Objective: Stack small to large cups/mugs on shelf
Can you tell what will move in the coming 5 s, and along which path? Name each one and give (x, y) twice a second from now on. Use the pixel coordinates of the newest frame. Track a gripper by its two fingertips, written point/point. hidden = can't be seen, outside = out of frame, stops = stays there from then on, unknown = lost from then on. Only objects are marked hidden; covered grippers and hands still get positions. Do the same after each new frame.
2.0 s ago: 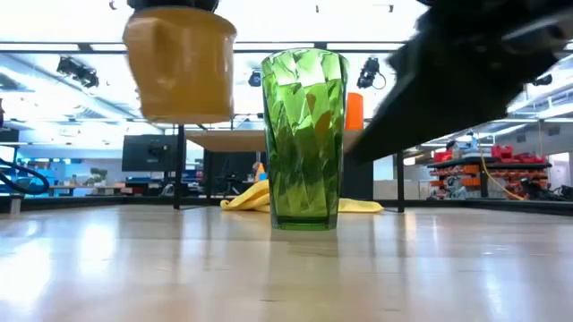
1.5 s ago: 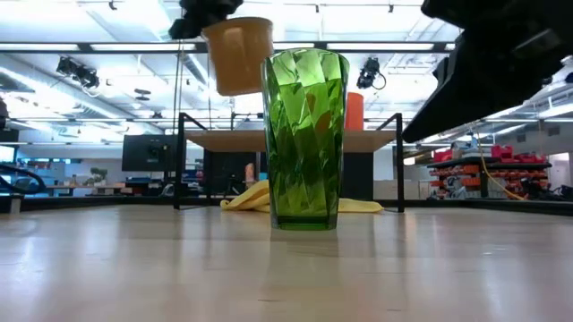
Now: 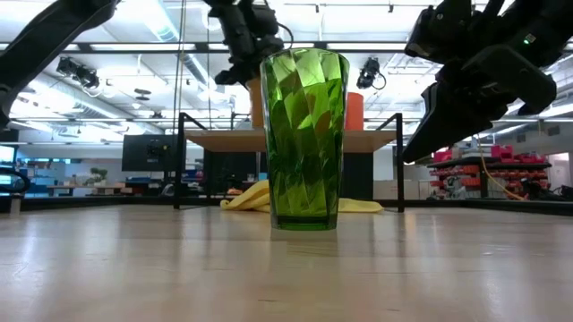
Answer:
mustard yellow mug: (272, 104) (281, 108) (283, 109) hidden hidden hidden hidden hidden hidden hidden hidden
robot's left gripper: (259, 98)/(259, 98) (267, 103)/(267, 103) (268, 105)/(270, 104) (269, 105)/(271, 104) (269, 106)/(275, 102) (261, 89)/(268, 84) (229, 64)/(236, 61) (207, 85)/(212, 85) (226, 101)/(228, 101) (248, 100)/(249, 100) (255, 110)/(256, 109)
robot's right gripper: (404, 161)/(403, 161) (404, 161)/(403, 161) (405, 162)/(405, 162) (405, 162)/(405, 162) (405, 162)/(405, 162) (406, 163)/(406, 163) (415, 166)/(415, 166) (444, 159)/(443, 159) (442, 155)/(441, 155) stops

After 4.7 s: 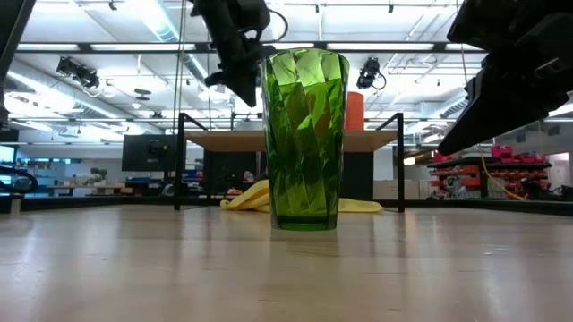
tall green faceted tumbler: (304, 138) (304, 138) (304, 138) (304, 138) (304, 138) (304, 138) (304, 138) (304, 138) (304, 138) (304, 138) (292, 138)
robot's left gripper: (252, 106)/(254, 106) (258, 109)/(259, 108) (259, 108)/(261, 107) (252, 110)/(253, 110) (203, 100)/(203, 100) (185, 68)/(185, 67) (186, 41)/(186, 41) (234, 48)/(237, 45) (253, 55)/(257, 46) stops
robot's right gripper: (441, 154)/(440, 154) (441, 154)/(441, 154) (441, 154)/(441, 154) (441, 154)/(441, 154) (442, 155)/(441, 155) (445, 155)/(445, 155) (464, 151)/(463, 151) (464, 148)/(463, 149) (420, 133)/(420, 133) (357, 126)/(358, 126) (338, 132)/(338, 133)

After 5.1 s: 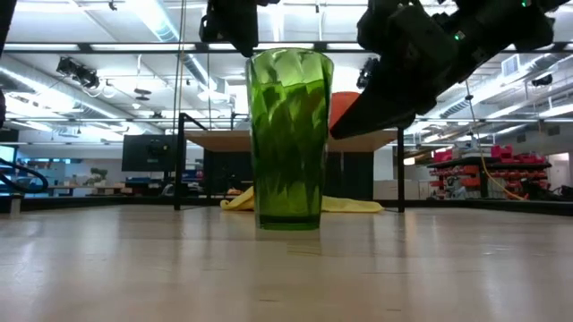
tall green faceted tumbler: (289, 138) (271, 138) (267, 138) (267, 138) (261, 138) (239, 139) (207, 140) (195, 140) stops
robot's left gripper: (249, 56)/(253, 48) (246, 57)/(250, 50) (235, 59)/(239, 51) (234, 58)/(237, 50) (233, 60)/(236, 54) (233, 60)/(235, 55) (230, 61)/(232, 56) (199, 71)/(201, 68) (196, 70)/(197, 69) (177, 85)/(179, 83) (182, 71)/(183, 66)
robot's right gripper: (333, 135)/(333, 135) (310, 116)/(310, 117) (382, 162)/(382, 162) (336, 218)/(340, 215) (298, 184)/(310, 185) (271, 160)/(280, 166) (224, 168)/(234, 173) (247, 181)/(255, 183) (288, 207)/(292, 203) stops

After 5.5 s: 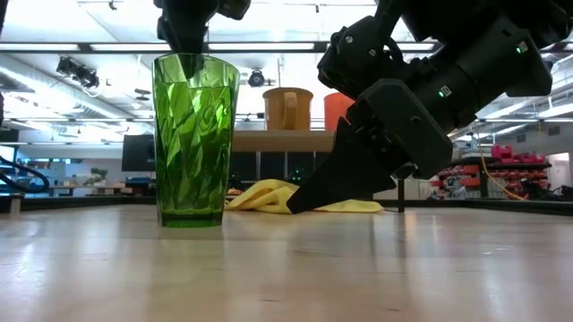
tall green faceted tumbler: (194, 140) (194, 140) (194, 140) (195, 139) (201, 131) (211, 100) (224, 87) (237, 73) (237, 76) (235, 82) (232, 89)
robot's left gripper: (193, 77)/(195, 72) (187, 94)/(189, 90) (196, 97)/(198, 94) (198, 101)/(198, 101) (197, 98)/(197, 98) (206, 59)/(206, 59) (220, 35)/(220, 35) (220, 48)/(221, 48) (227, 30)/(227, 30) (215, 56)/(215, 56) (213, 67)/(213, 67)
robot's right gripper: (289, 207)/(293, 203) (289, 207)/(293, 203) (290, 207)/(293, 204) (290, 207)/(293, 204) (291, 209)/(295, 206) (296, 202)/(298, 199) (356, 28)/(355, 30) (454, 28)/(452, 30) (451, 71)/(449, 72) (450, 83)/(449, 84) (451, 89)/(450, 90)

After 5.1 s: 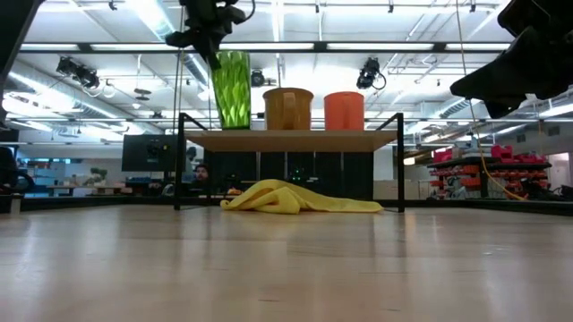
robot's left gripper: (214, 70)/(214, 70) (213, 72)/(213, 72) (213, 73)/(214, 73) (212, 73)/(216, 72) (211, 72)/(218, 69) (208, 32)/(213, 29) (194, 0)/outside outside (194, 5)/outside (203, 8)/(202, 0) outside
robot's right gripper: (451, 90)/(450, 91) (451, 92)/(450, 93) (452, 93)/(451, 94) (452, 94)/(451, 95) (452, 94)/(451, 95) (452, 94)/(451, 95) (452, 94)/(451, 95) (455, 93)/(453, 94) (458, 65)/(456, 67) outside outside

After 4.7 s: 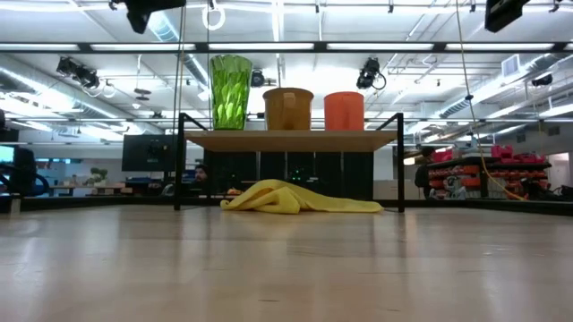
robot's left gripper: (188, 3)/outside outside outside (127, 3)/outside (139, 27)/(134, 17) (152, 69)/(148, 61) (154, 75)/(150, 68) (154, 83)/(150, 76) stops
robot's right gripper: outside outside outside outside outside outside outside (530, 2)/(525, 4) (465, 30)/(463, 31) (439, 51)/(437, 52) (437, 62)/(436, 63)

